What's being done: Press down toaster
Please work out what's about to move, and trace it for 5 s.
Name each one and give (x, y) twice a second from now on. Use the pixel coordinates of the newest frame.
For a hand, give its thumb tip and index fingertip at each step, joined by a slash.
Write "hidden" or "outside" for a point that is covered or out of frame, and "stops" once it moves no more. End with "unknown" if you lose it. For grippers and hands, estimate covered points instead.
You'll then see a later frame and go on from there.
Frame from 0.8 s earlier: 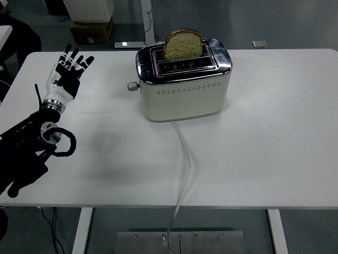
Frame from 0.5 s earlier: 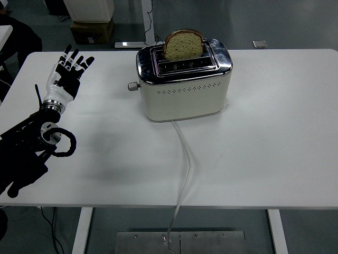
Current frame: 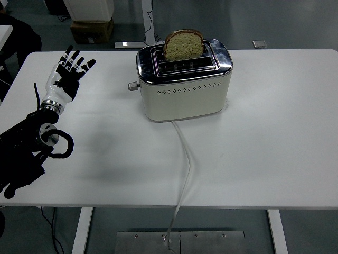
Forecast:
black and white robot hand: (95, 61)/(71, 46) (86, 78)/(66, 48) (93, 93)/(86, 56) (99, 109)/(105, 66) (101, 121)/(115, 77) (103, 125)/(119, 81) (107, 129)/(125, 85) (106, 135)/(127, 93) (109, 137)/(132, 96) (107, 129)/(130, 87) (108, 127)/(130, 84)

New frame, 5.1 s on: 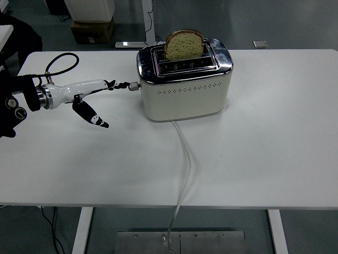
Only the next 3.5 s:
slice of bread: (183, 49) (184, 52) (184, 57) (184, 61) (186, 49) stops
silver toaster lever: (134, 86) (134, 89) (135, 93) (136, 96) (134, 86) stops
black and white robot hand: (108, 126)/(130, 84) (114, 128)/(135, 86) (115, 132)/(136, 91) (114, 136)/(134, 95) (112, 134)/(123, 94) (102, 95)/(94, 64) (88, 75)/(70, 55) (81, 69)/(60, 57)

